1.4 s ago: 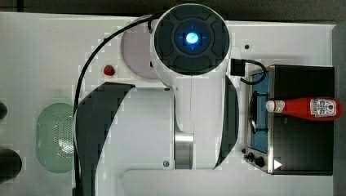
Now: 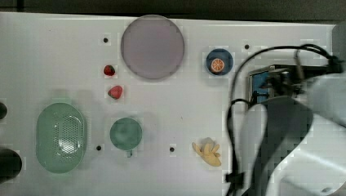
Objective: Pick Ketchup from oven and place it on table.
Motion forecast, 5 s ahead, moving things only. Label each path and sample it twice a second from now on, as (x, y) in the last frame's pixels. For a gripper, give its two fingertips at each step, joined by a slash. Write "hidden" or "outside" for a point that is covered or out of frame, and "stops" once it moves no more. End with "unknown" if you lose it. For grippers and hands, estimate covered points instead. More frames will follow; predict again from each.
red ketchup bottle: hidden (305, 108) (304, 108) (303, 108) (304, 108) (302, 107) (288, 96) hidden hidden hidden hidden
gripper: (284, 120)/(273, 86) (327, 128)/(324, 96) (317, 129)/(316, 100) (317, 125)/(317, 98) (312, 118)/(312, 98) (310, 119)/(311, 99) (294, 101)/(291, 77) (234, 74)/(223, 50) (195, 86)/(181, 67) (182, 99)/(169, 84) (186, 117)/(175, 104)

